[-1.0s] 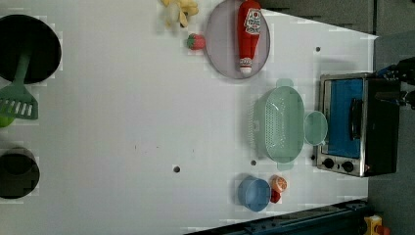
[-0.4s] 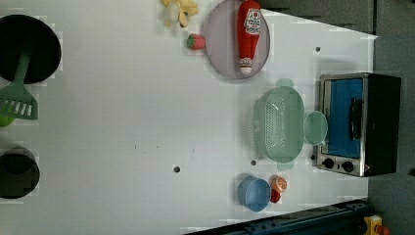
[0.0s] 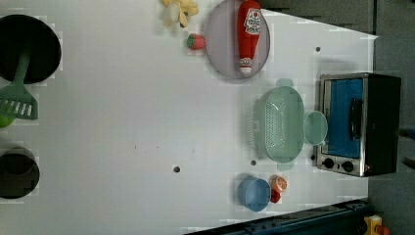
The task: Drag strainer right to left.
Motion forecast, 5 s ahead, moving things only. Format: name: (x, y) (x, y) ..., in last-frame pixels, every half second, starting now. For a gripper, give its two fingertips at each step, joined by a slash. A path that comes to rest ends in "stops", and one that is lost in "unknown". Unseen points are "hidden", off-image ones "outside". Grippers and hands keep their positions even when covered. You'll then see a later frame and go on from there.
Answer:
green oval strainer: (279, 125) (279, 125) (279, 125) (279, 125) (270, 127) (257, 126) (237, 130) (219, 130) (201, 124) (189, 122) (175, 124)
black robot gripper: (399, 132)/(402, 164) (303, 121)/(315, 148) (274, 109)/(280, 135) (264, 106)/(265, 133) (249, 113)/(254, 139) (242, 111)/(246, 140) (219, 114)/(221, 143) (199, 112)/(201, 144) (180, 106)/(183, 139) (163, 102)/(165, 136) (147, 106)/(151, 140)

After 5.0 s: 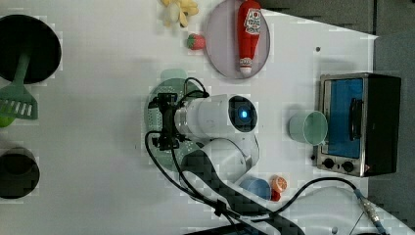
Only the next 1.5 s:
green oval strainer: (176, 125) (164, 122) stops
black robot gripper: (148, 106)/(152, 140) (133, 105)/(138, 139) (153, 114)/(164, 146) (234, 81)/(248, 115)

